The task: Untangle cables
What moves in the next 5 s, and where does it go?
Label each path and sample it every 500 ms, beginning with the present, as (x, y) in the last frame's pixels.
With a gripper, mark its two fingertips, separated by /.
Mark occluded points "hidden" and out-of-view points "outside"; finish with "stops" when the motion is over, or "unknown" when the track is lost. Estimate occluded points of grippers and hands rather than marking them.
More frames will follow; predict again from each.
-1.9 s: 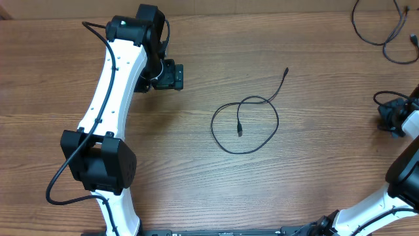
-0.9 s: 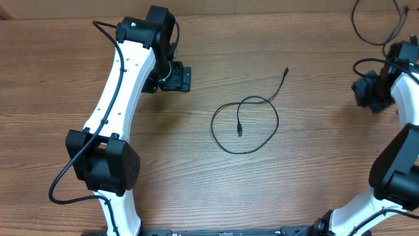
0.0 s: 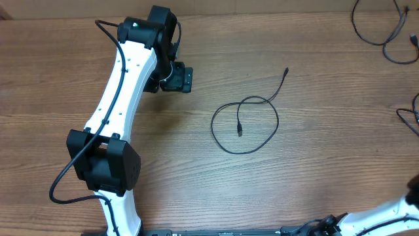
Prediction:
black cable with silver plug: (411, 115) (411, 115) (409, 102) (409, 107) (409, 109) (407, 105) (402, 88) (401, 85) stops
robot's left gripper: (157, 91)/(188, 91) (157, 93)/(188, 93) (157, 93)/(187, 94) (157, 93)/(188, 94) (159, 92)/(190, 93) (162, 94)/(193, 95) (162, 96)/(192, 97) (161, 95)/(194, 95) (165, 86)/(195, 84) stops
robot's right gripper: outside outside outside outside outside outside outside outside (310, 49)/(331, 69) (244, 79)/(262, 104) (234, 91)/(248, 112)

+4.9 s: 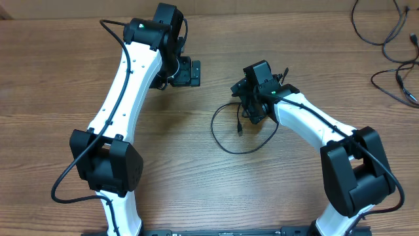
looped black USB cable: (249, 116) (245, 115) (242, 114) (237, 112) (235, 112) (235, 112) (235, 112) (235, 112) (235, 112) (248, 113) (268, 113)
robot's left gripper: (164, 86)/(197, 84) (164, 87)/(197, 85) (165, 92)/(193, 90) (140, 71)/(169, 64) (140, 74)/(170, 67) (145, 74)/(175, 68) (145, 74)/(176, 68) (145, 76)/(175, 71) (145, 78)/(175, 73) stops
robot's right gripper: (236, 90)/(249, 111) (217, 93)/(232, 112) (203, 100)/(217, 113) (211, 104)/(211, 104) (233, 94)/(233, 94) (286, 75)/(308, 87) (256, 131)/(283, 142) (228, 145)/(255, 155) (237, 130)/(252, 145) (252, 131)/(252, 132) (381, 10)/(381, 10)

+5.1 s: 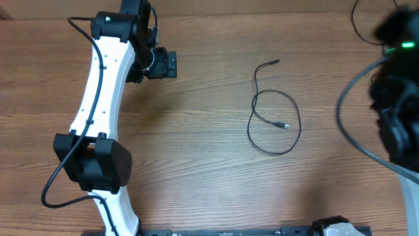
looped black USB cable: (272, 113) (272, 113) (272, 113) (272, 113) (272, 113) (321, 69) (405, 48) (404, 96) (407, 112) hidden (412, 137)
black cable with silver plug: (400, 84) (400, 84) (400, 84) (400, 84) (400, 84) (400, 84) (401, 85) (403, 89) stops
robot's left gripper: (144, 79)/(175, 76) (145, 81)/(176, 77) (145, 83)/(176, 79) (145, 83)/(176, 79) (145, 84)/(176, 80) (145, 84)/(176, 80) (153, 78)/(182, 73) (197, 69)/(227, 70) (217, 73)/(248, 79) stops
robot's right gripper: outside (349, 51)/(383, 63) (295, 109)/(318, 116) (288, 109)/(304, 111) (294, 113)/(294, 113) (341, 19)/(341, 19) outside outside outside outside outside

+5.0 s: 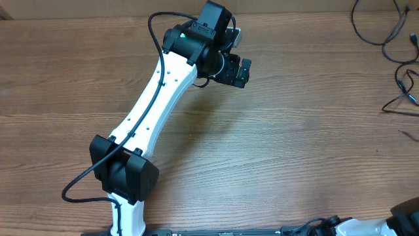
looped black USB cable: (412, 137) hidden (410, 142) (403, 141) (398, 132) (397, 130) (394, 126) (395, 115) (398, 130) (402, 152) (403, 161)
robot's right gripper: outside outside outside outside outside outside (394, 106)/(400, 128) (409, 112)/(409, 112) outside outside outside

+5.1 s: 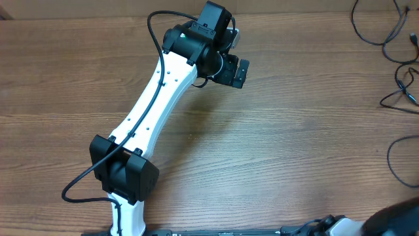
robot's left gripper: (213, 72)/(244, 79) (213, 71)/(244, 78) (205, 77)/(236, 86) (203, 81)/(234, 91) (202, 82)/(234, 92) (202, 82)/(234, 92) (202, 82)/(234, 92) (202, 82)/(234, 91) (202, 82)/(234, 92) (203, 70)/(234, 81) (203, 58)/(236, 76)
robot's right gripper: outside outside (341, 139)/outside (301, 105)/(352, 77) (277, 125)/(311, 105) (281, 136)/(312, 127) (292, 142)/(324, 143) (291, 158)/(322, 159) stops

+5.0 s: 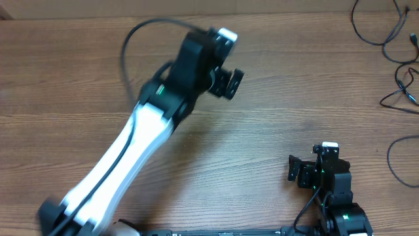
robot's left gripper: (206, 56)/(238, 73) (164, 94)/(201, 114) (114, 117)/(157, 125) (111, 128)/(151, 133) (117, 136)/(153, 141) (108, 140)/(144, 137) stops
robot's right gripper: (291, 158)/(322, 160) (291, 158)/(322, 160) (291, 158)/(322, 160) (291, 158)/(322, 160) (291, 158)/(322, 160) (291, 158)/(322, 160) (291, 158)/(322, 160) (293, 149)/(325, 151) (298, 128)/(332, 123) (295, 134)/(328, 129) (301, 133)/(337, 129)

